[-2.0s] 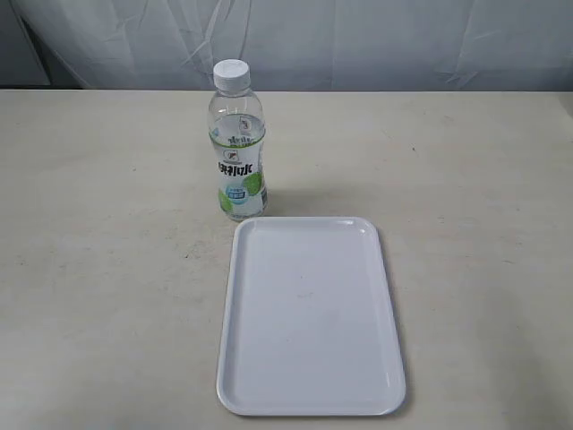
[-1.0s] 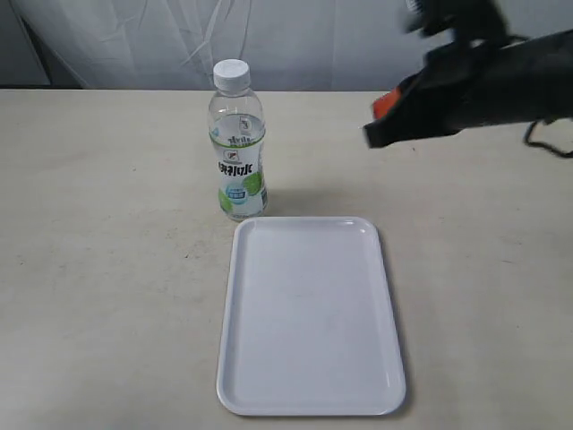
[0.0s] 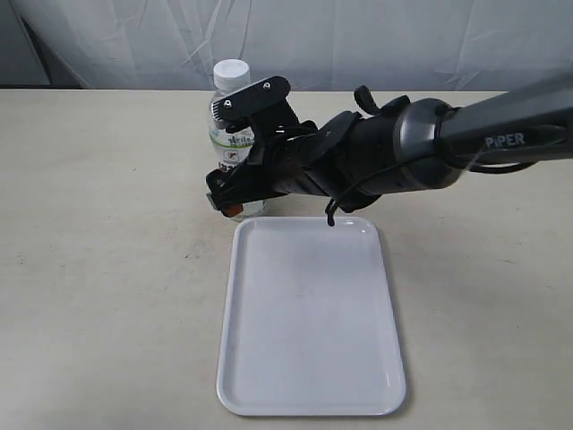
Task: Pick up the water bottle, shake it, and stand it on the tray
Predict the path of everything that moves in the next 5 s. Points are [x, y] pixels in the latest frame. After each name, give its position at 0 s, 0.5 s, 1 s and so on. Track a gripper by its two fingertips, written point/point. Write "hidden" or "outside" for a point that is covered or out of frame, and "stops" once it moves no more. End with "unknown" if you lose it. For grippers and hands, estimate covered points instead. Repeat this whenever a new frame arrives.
clear water bottle with white cap: [238, 145] [238, 145] [235, 142] [196, 120] [165, 90] [234, 81] [282, 74] [279, 103] [312, 150] [329, 124] [405, 129]
robot's right gripper: [219, 187]/[283, 149] [207, 180]/[269, 144] [212, 179]/[262, 150] [209, 177]/[247, 157] [107, 159]/[156, 127] [201, 151]/[249, 120] [275, 136]/[325, 106] [266, 117]/[322, 94] [312, 163]/[368, 144] [246, 165]/[290, 160] [317, 225]/[361, 203]

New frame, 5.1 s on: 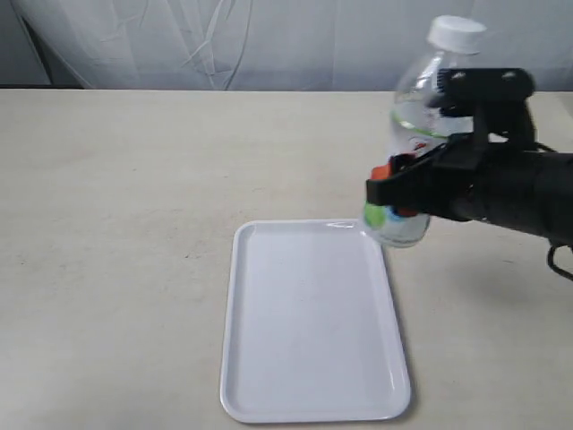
clear water bottle with white cap: [424, 133] [361, 136] [372, 137] [365, 121] [350, 82] [344, 79] [341, 107] [337, 135] [332, 163] [327, 184] [321, 196]
robot's right gripper: [371, 181]/[422, 172] [329, 183]/[378, 167] [310, 190]/[359, 169] [305, 123]/[361, 101] [302, 58]/[364, 37] [295, 87]/[356, 69] [314, 191]/[364, 170] [296, 179]/[346, 152] [303, 203]/[349, 176] [288, 225]/[329, 196] [286, 243]/[325, 216]

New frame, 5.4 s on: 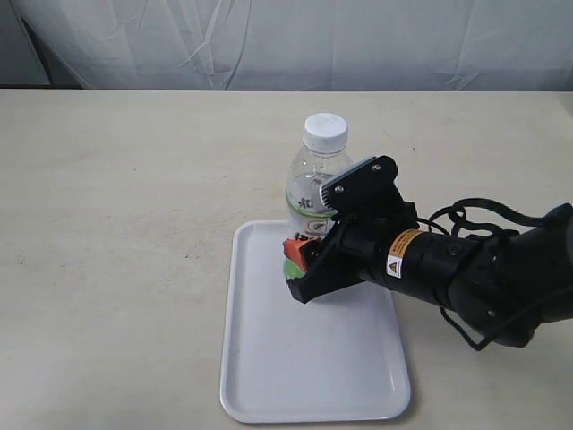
clear water bottle with white cap: [317, 206] [314, 214] [314, 219] [319, 218] [327, 209] [330, 208] [333, 209] stops
robot's right gripper: [288, 247]/[327, 220] [291, 256]/[331, 227] [289, 268]/[331, 241] [291, 267]/[334, 241] [300, 302]/[356, 267] [372, 334]/[382, 327] [436, 307]/[438, 306] [472, 281]/[474, 281] outside outside outside

